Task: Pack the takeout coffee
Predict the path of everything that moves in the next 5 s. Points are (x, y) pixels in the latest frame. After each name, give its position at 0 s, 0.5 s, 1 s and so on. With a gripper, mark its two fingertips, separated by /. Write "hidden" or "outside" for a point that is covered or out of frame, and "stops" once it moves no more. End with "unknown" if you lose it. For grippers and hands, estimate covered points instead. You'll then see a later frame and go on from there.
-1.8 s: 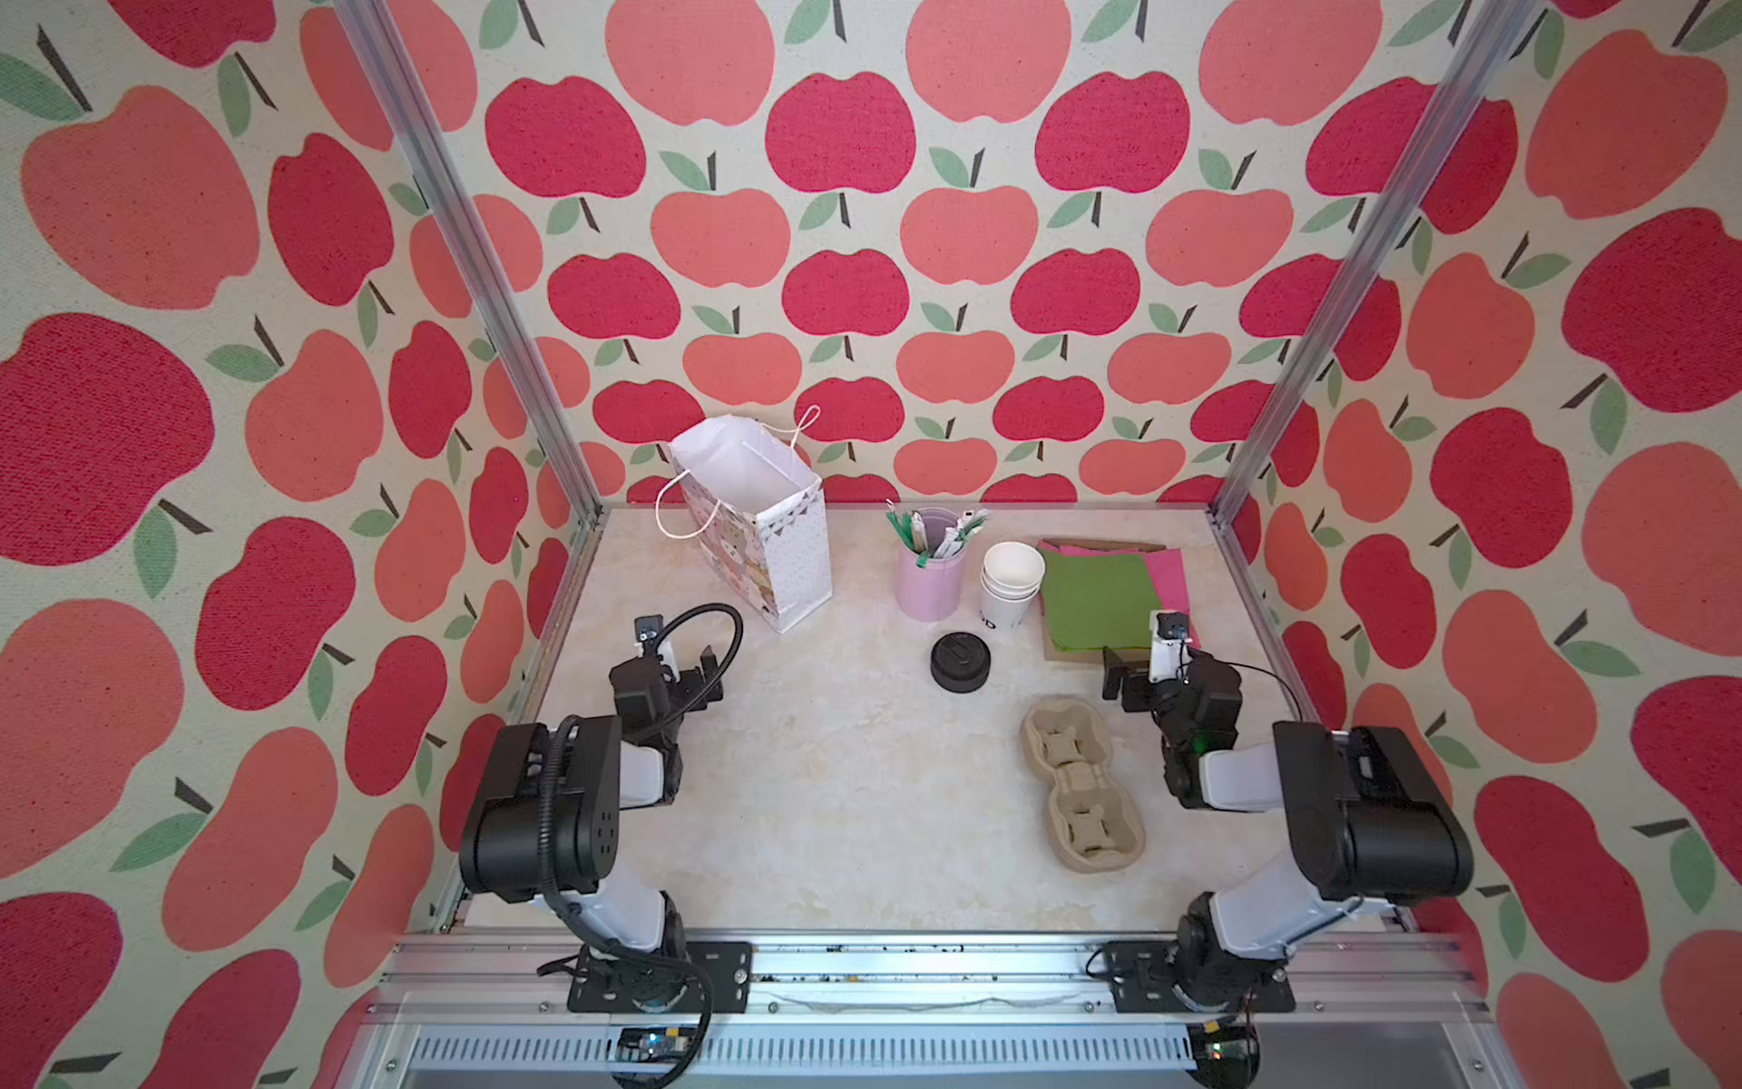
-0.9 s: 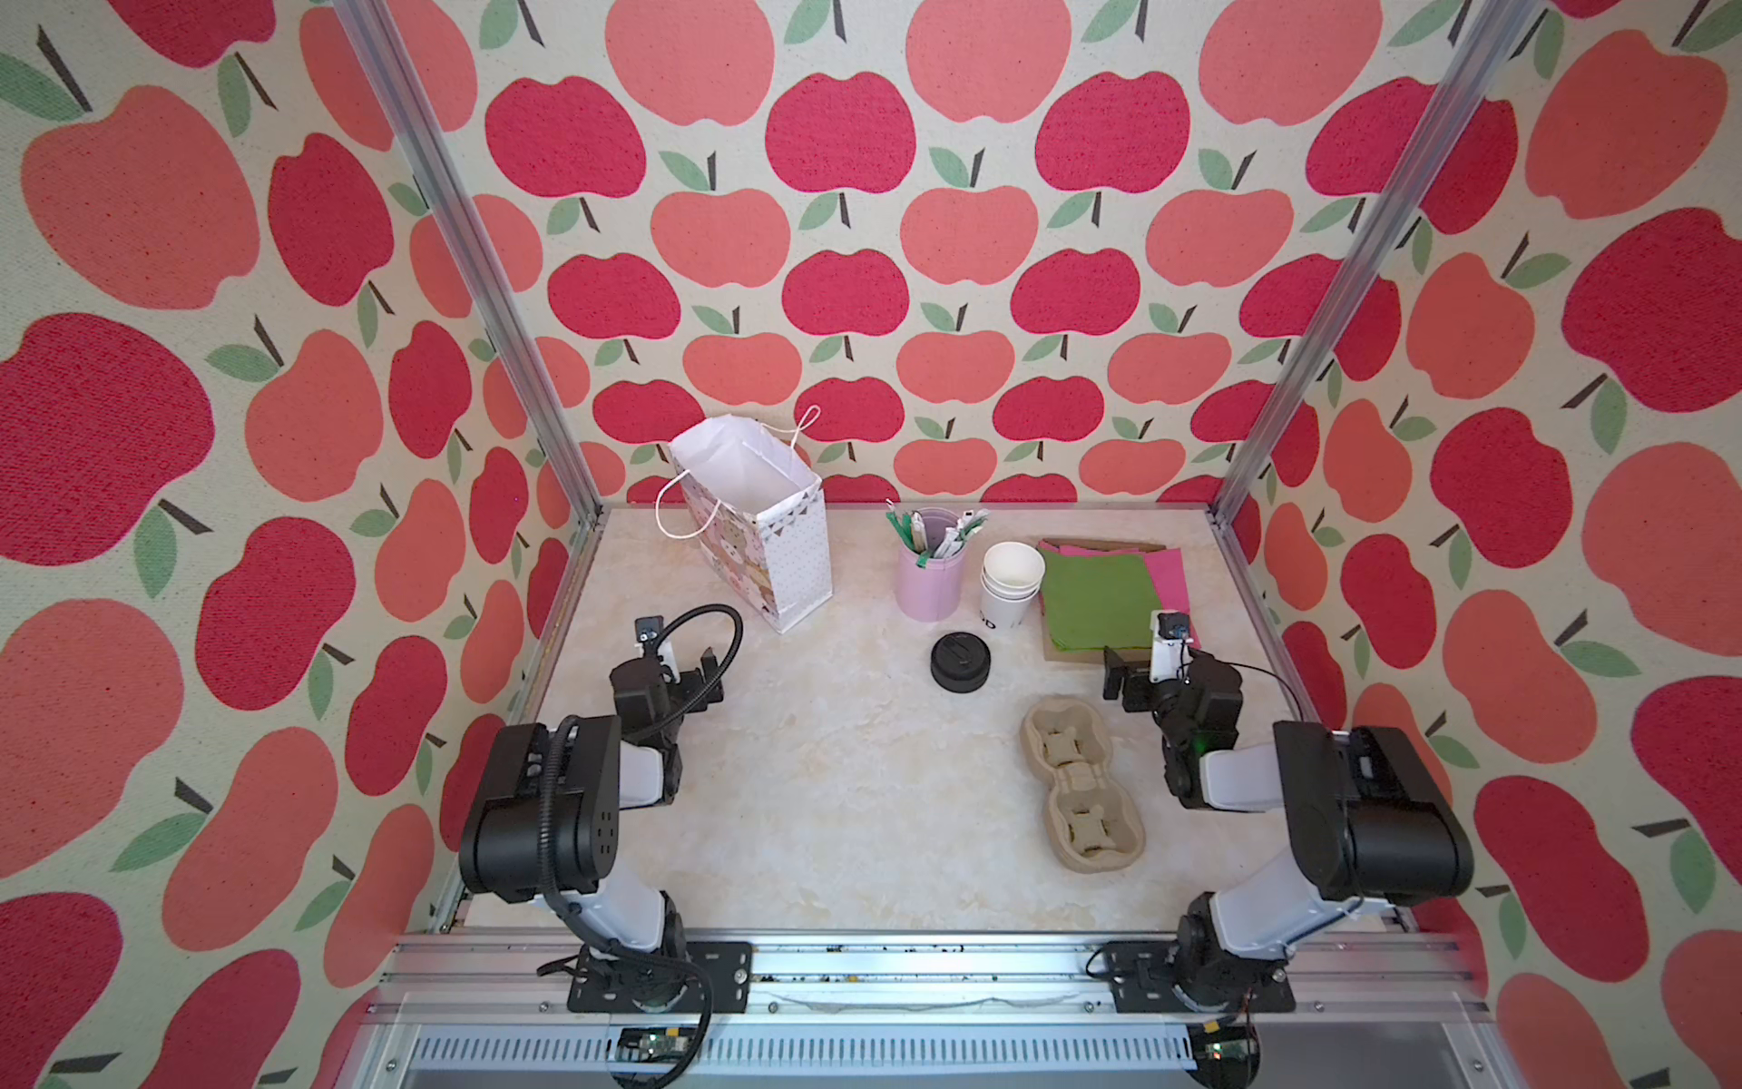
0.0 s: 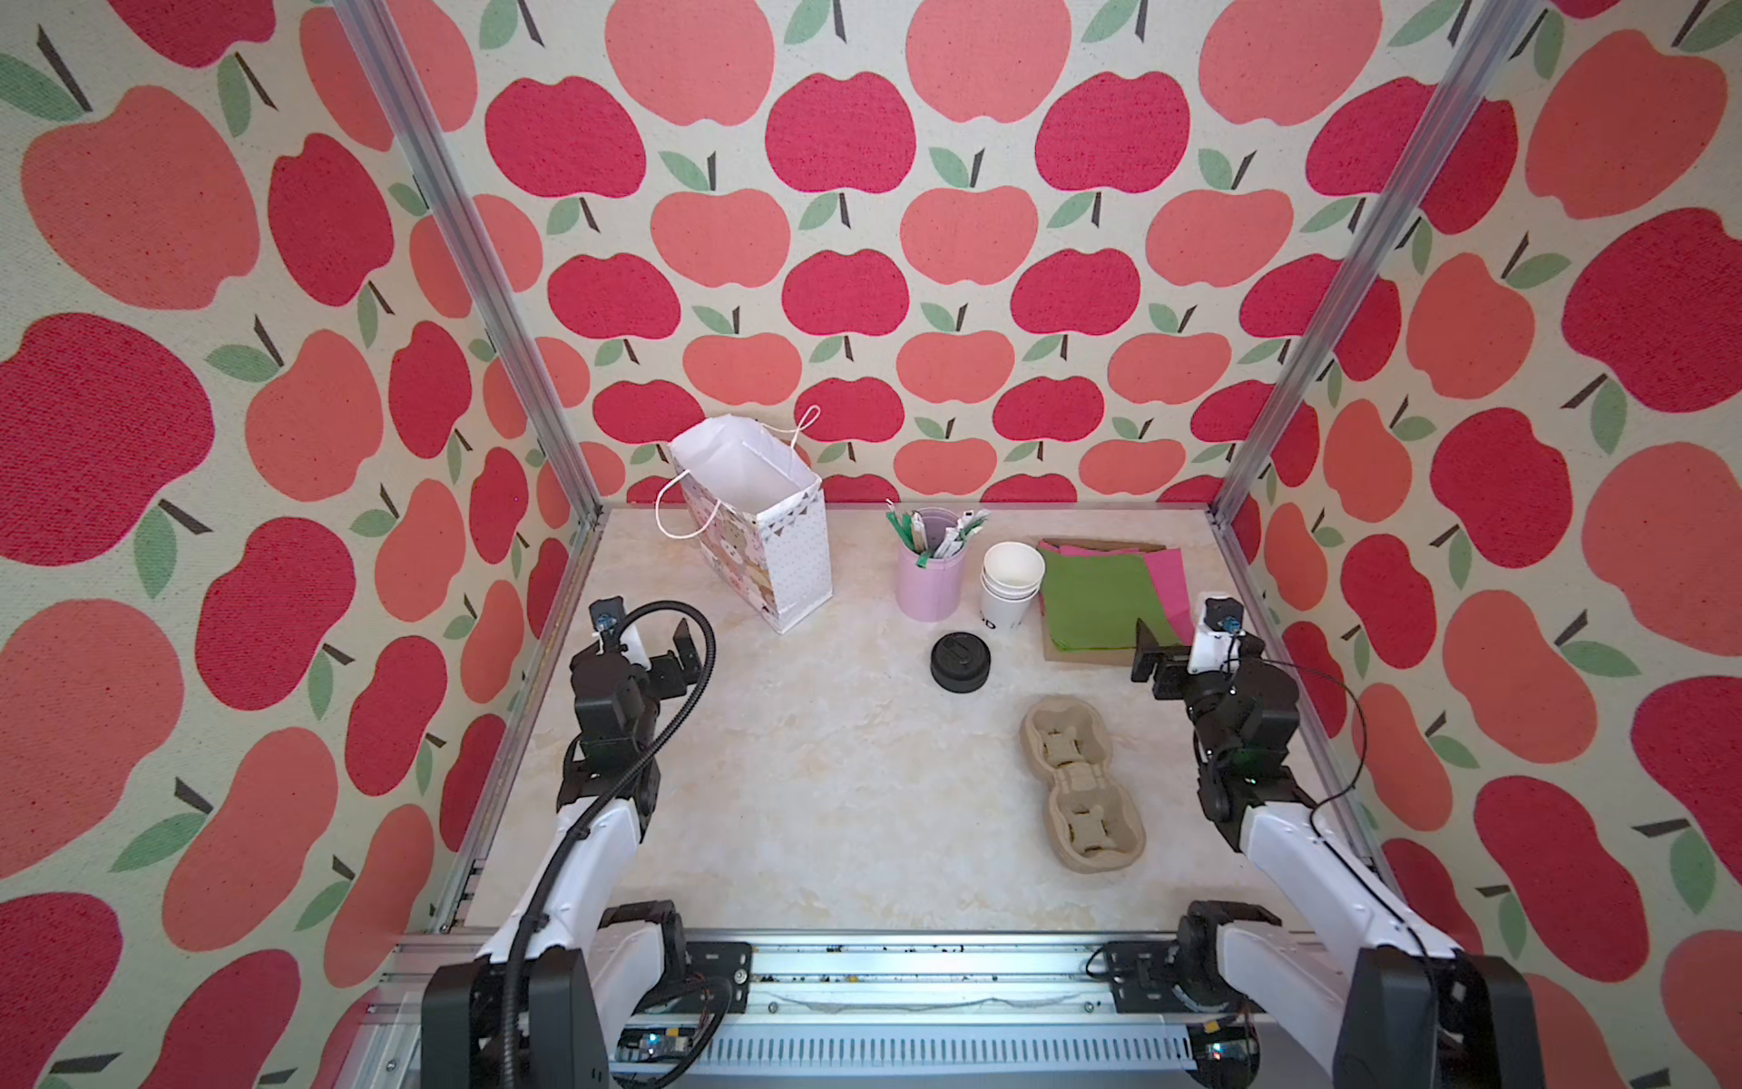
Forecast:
left gripper: (683, 621)/(686, 632) (773, 621)/(770, 632) (890, 667)/(887, 675) (898, 658)/(895, 666) (905, 651)/(902, 659) (906, 651)/(904, 659) (907, 648)/(905, 657) (909, 645)/(906, 653) (914, 639)/(911, 647) (934, 625)/(931, 634) (956, 611)/(952, 622)
right gripper: (1138, 621)/(1138, 632) (1127, 574)/(1127, 585) (1048, 536)/(1051, 547) (1037, 548)/(1043, 559) (1030, 558)/(1038, 569) (1036, 557)/(1043, 566) (1039, 558)/(1044, 566) (1038, 561)/(1044, 568) (1043, 554)/(1048, 560) (1045, 563)/(1051, 568) (1044, 575)/(1050, 580)

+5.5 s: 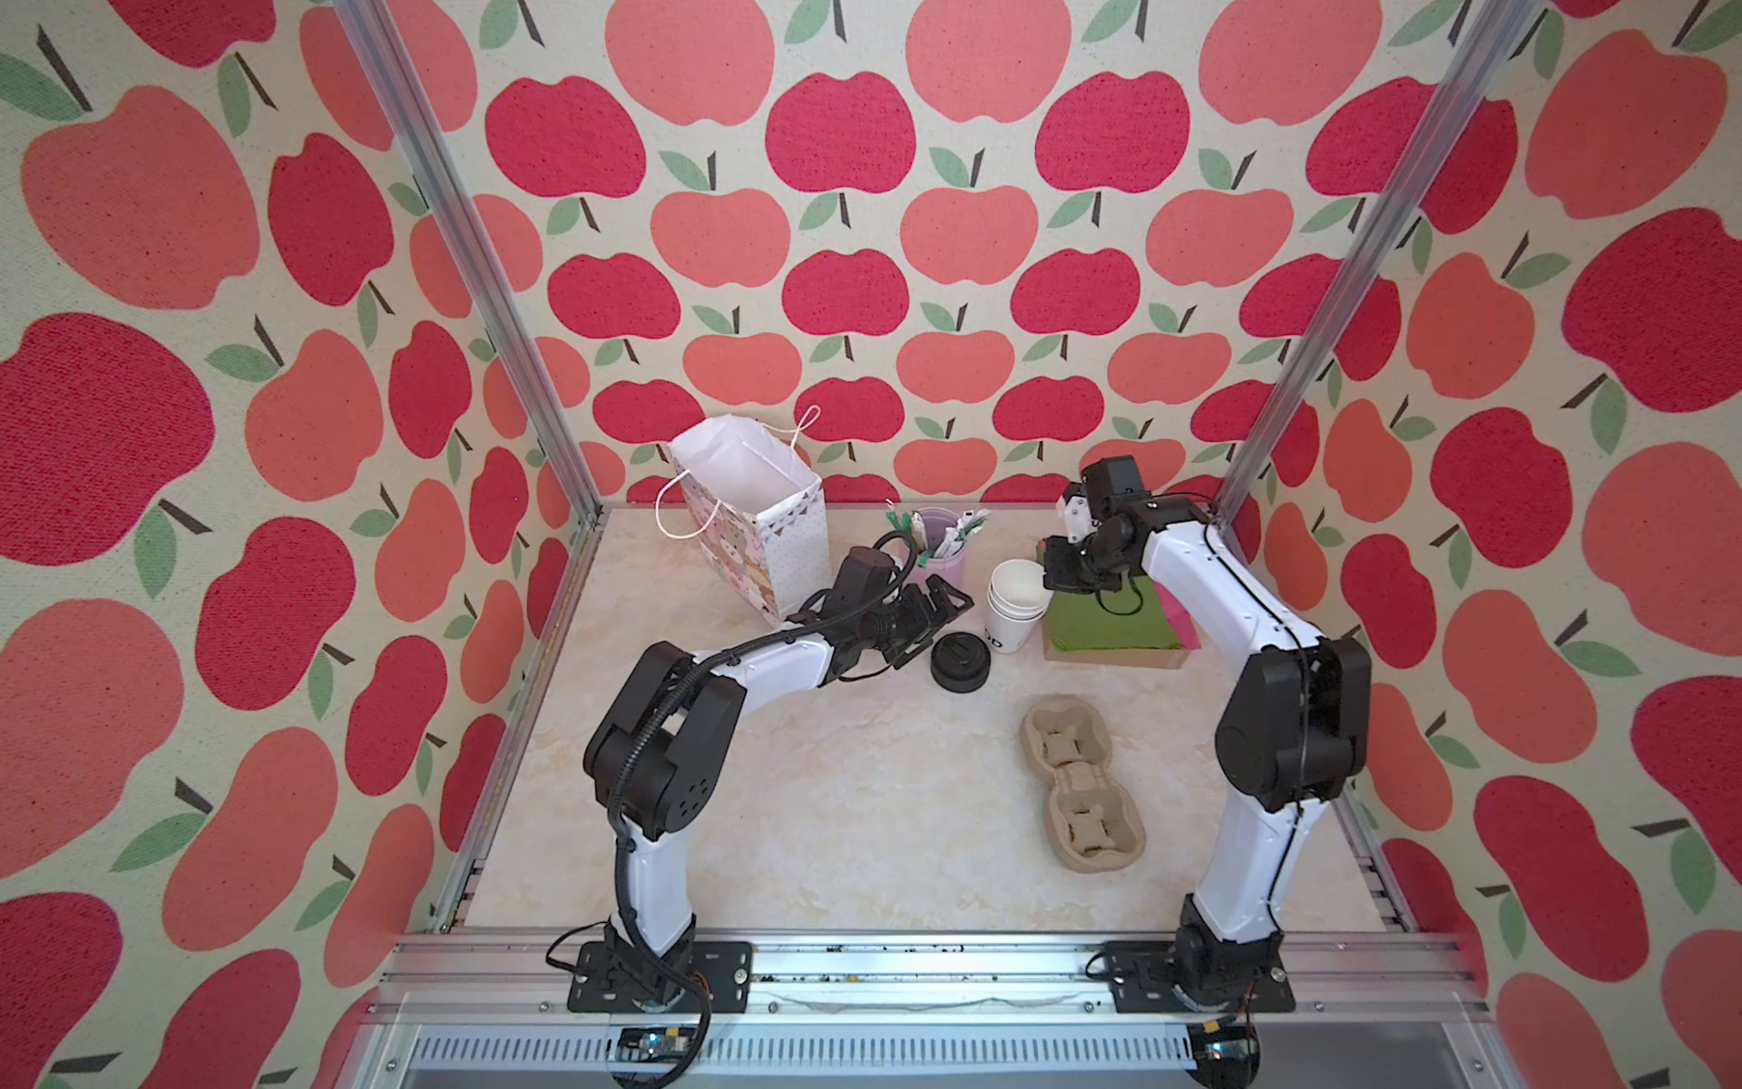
white paper cup: (1018, 594) (1012, 597) (1007, 599) (1004, 599) (1004, 599) (1006, 597) (1007, 588) (1009, 578) (1012, 559) (1010, 548) (985, 594)
left gripper: (974, 599)/(969, 610) (982, 598)/(976, 609) (987, 601)/(982, 611) (986, 600)/(981, 611) (985, 601)/(980, 610) (985, 603)/(982, 610) (985, 604)/(983, 610) (985, 603)/(983, 608) (985, 592)/(981, 600) (975, 583)/(970, 594) (925, 596)/(921, 607)
right gripper: (1042, 580)/(1048, 585) (1039, 583)/(1045, 588) (1034, 585)/(1039, 591) (1032, 585)/(1037, 591) (1030, 585)/(1035, 591) (1030, 584)/(1036, 589) (1033, 574)/(1039, 580) (1036, 566)/(1041, 571) (1042, 550)/(1047, 555) (1042, 539)/(1048, 544) (1014, 580)/(1019, 585)

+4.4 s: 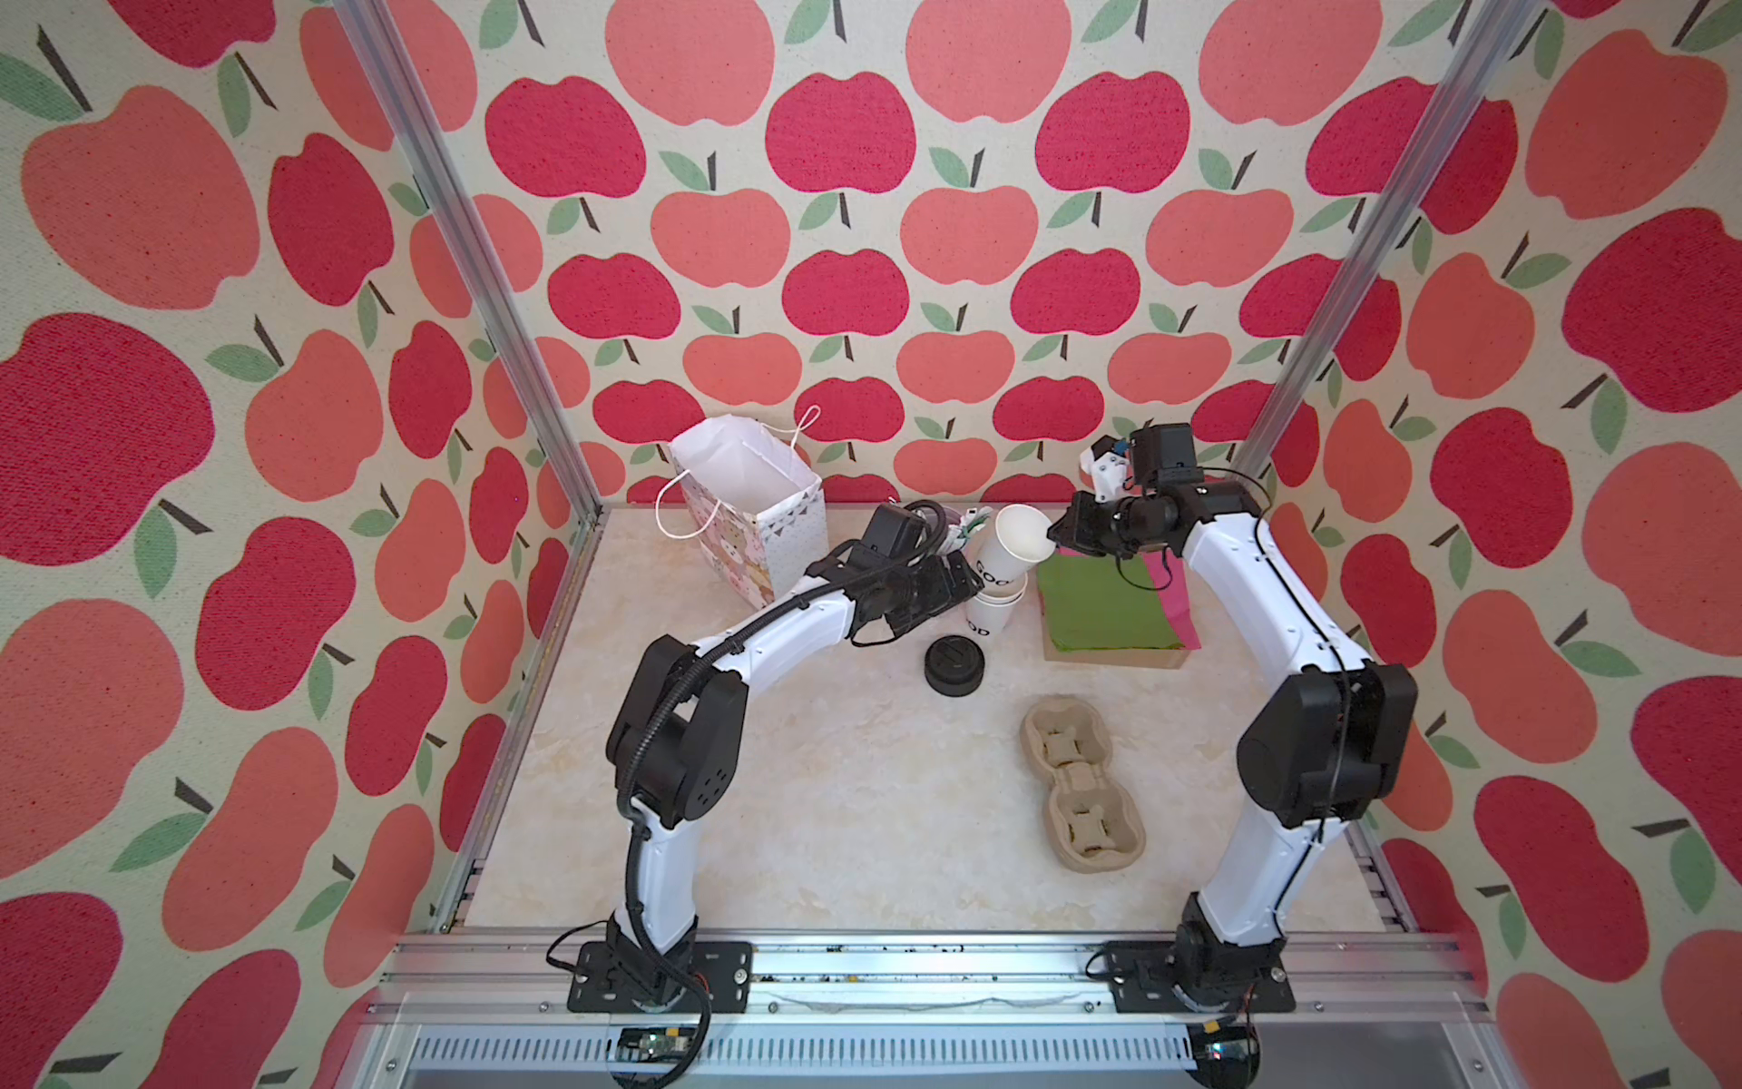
white paper cup: (1015, 539) (990, 585) (965, 631) (935, 687) (906, 749) (910, 764) stops
left gripper: (985, 580)/(980, 591) (935, 594)/(931, 604) (885, 607)/(882, 618) (858, 625)/(856, 636) (866, 651)/(863, 662) (869, 666)/(866, 677) stops
right gripper: (1048, 531)/(1053, 536) (1020, 572)/(1025, 577) (991, 613)/(997, 618) (958, 662)/(964, 666) (925, 716)/(931, 719) (924, 733)/(932, 736) (924, 709)/(935, 716) (924, 676)/(936, 686) (925, 668)/(938, 676) stops

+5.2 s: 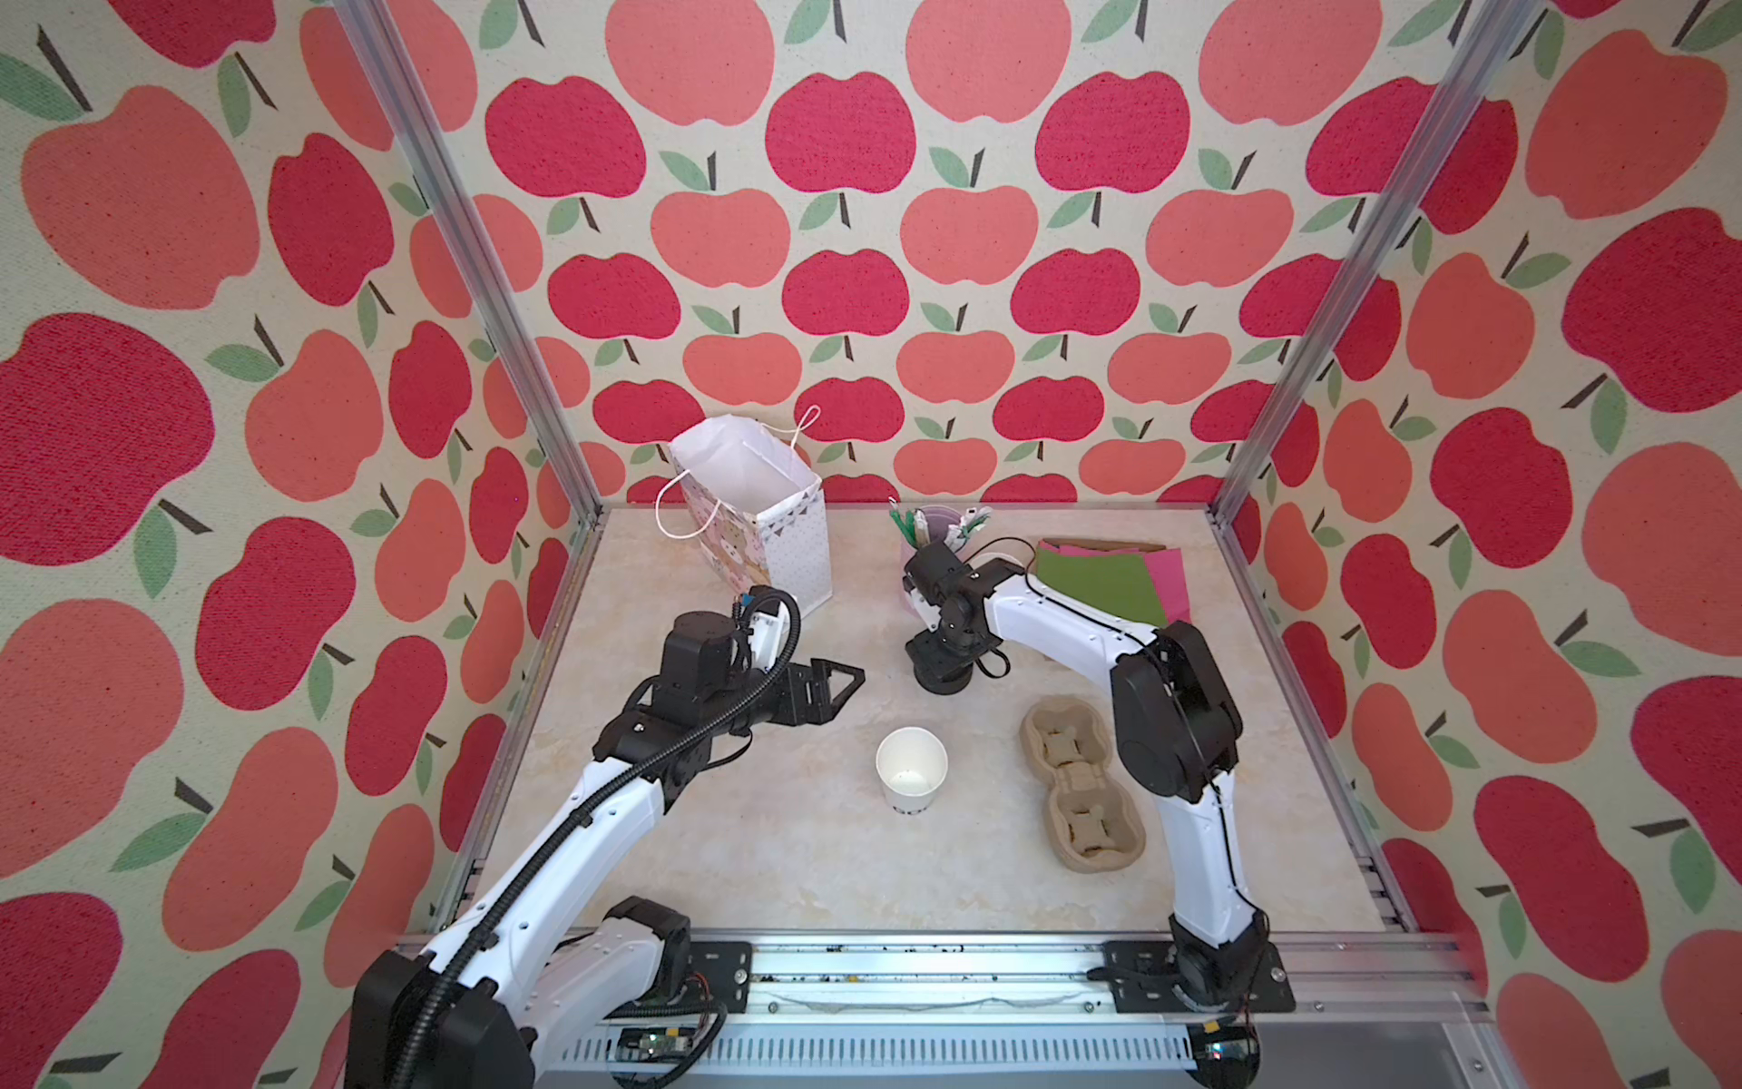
black cup lid: (939, 659) (939, 657) (939, 648) (937, 637) (927, 664) (915, 711) (912, 741) (914, 758) stops
right gripper: (934, 659)/(945, 667) (934, 657)/(945, 665) (934, 648)/(945, 656) (932, 637)/(942, 645) (920, 664)/(932, 674) (907, 711)/(921, 722) (904, 740)/(917, 751) (906, 755)/(920, 766) stops

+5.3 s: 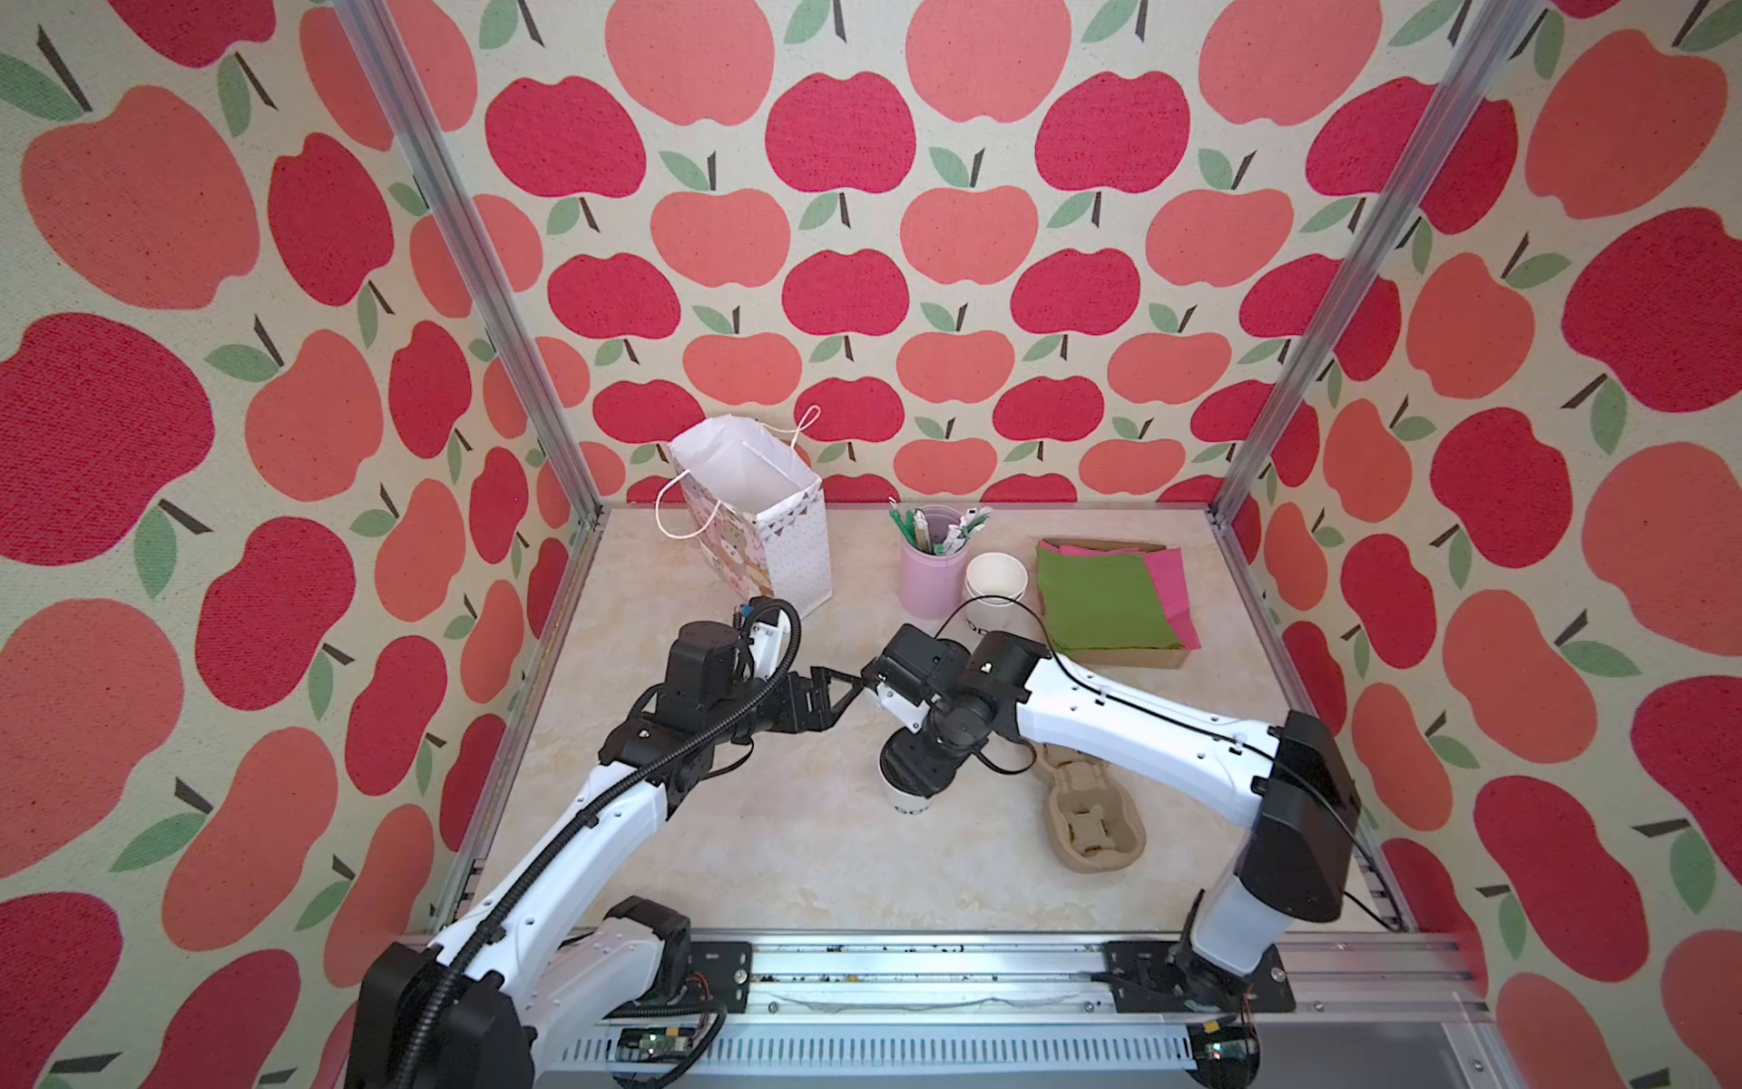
left gripper: (866, 678)/(863, 686) (853, 680)/(850, 691) (834, 683)/(832, 694) (825, 683)/(822, 694) (825, 683)/(822, 694) (825, 683)/(822, 694) (826, 683)/(823, 694) (830, 685)/(827, 696) (848, 712)/(845, 723) (870, 751)/(867, 762) (879, 763)/(876, 774)

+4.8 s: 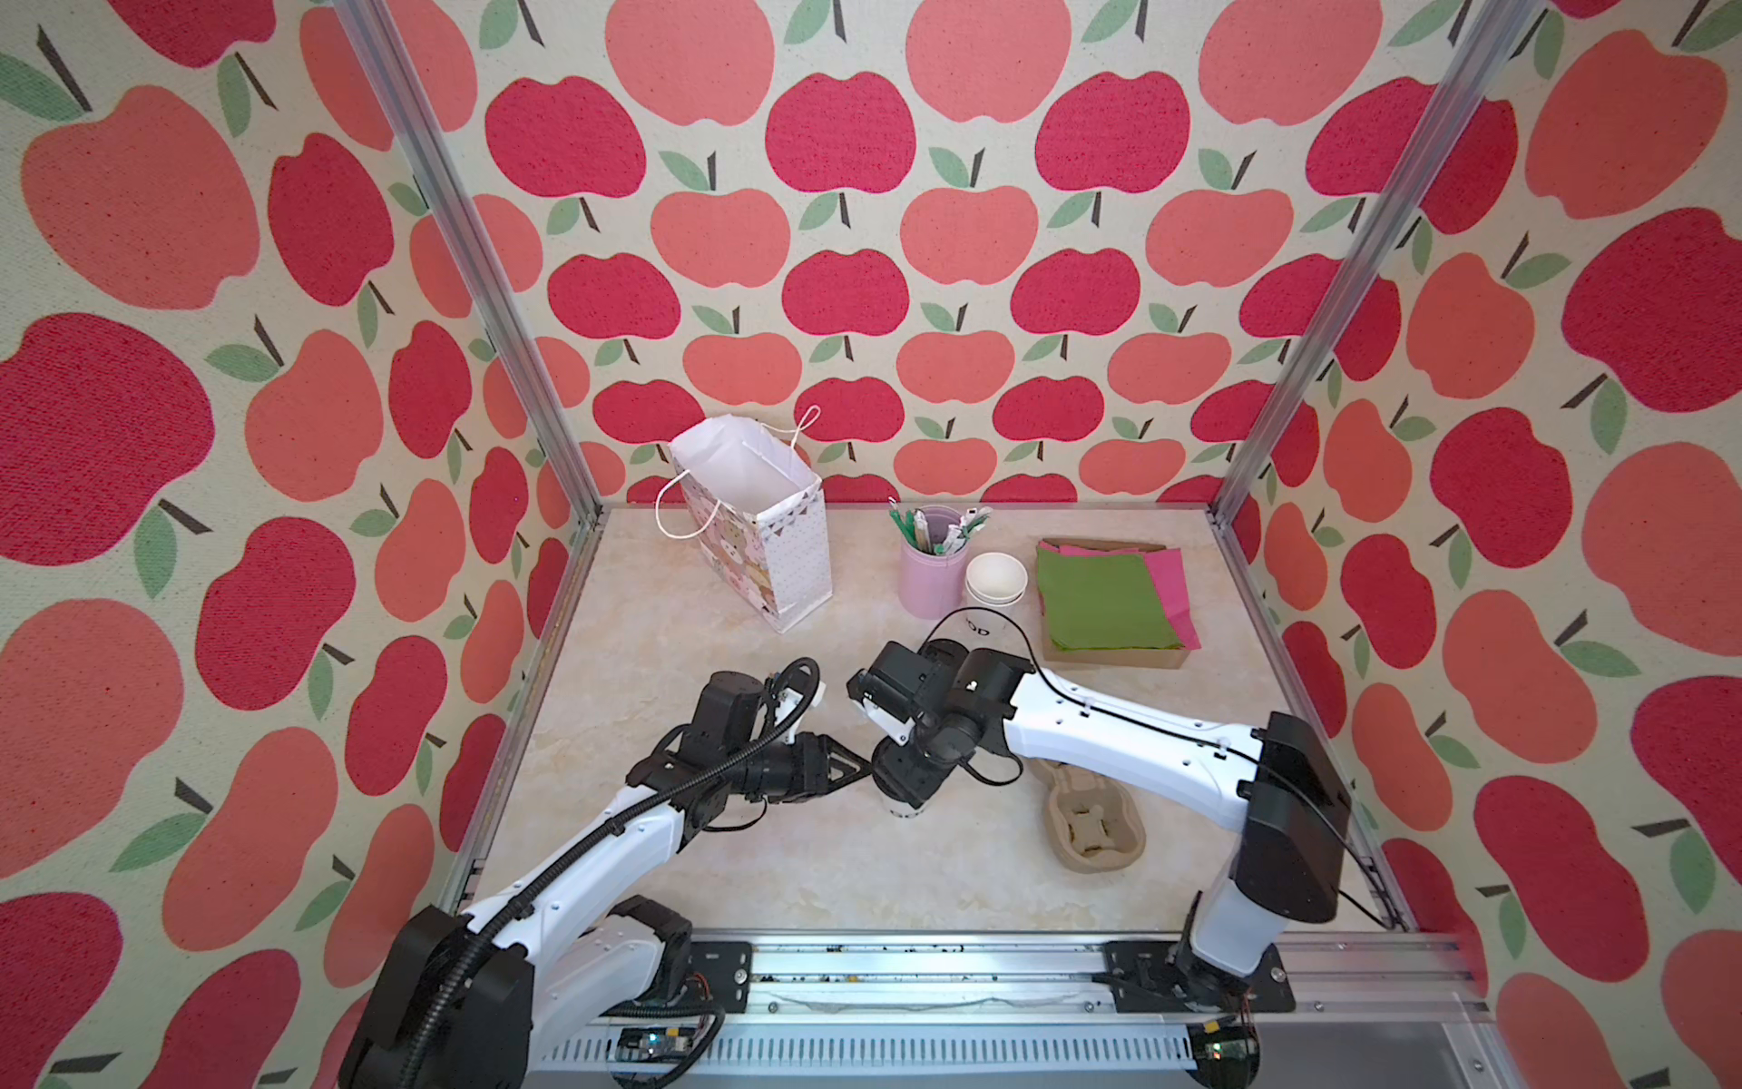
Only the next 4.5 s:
white paper cup: (906, 773) (906, 773) (906, 773) (906, 773) (906, 773) (906, 773) (913, 764) (918, 734) (905, 692) (892, 649)
black cup lid: (906, 768) (906, 768) (906, 768) (906, 768) (906, 768) (906, 768) (913, 758) (918, 725) (905, 681) (892, 636)
left gripper: (876, 762)/(874, 773) (882, 765)/(879, 776) (884, 759)/(881, 770) (881, 757)/(879, 768) (864, 745)/(861, 755) (812, 710)/(809, 721) stops
right gripper: (893, 762)/(909, 779) (893, 762)/(909, 779) (893, 763)/(909, 779) (893, 765)/(909, 781) (893, 765)/(909, 781) (894, 764)/(910, 780) (902, 752)/(918, 769) (907, 720)/(923, 736) (895, 677)/(910, 692) (884, 633)/(898, 647)

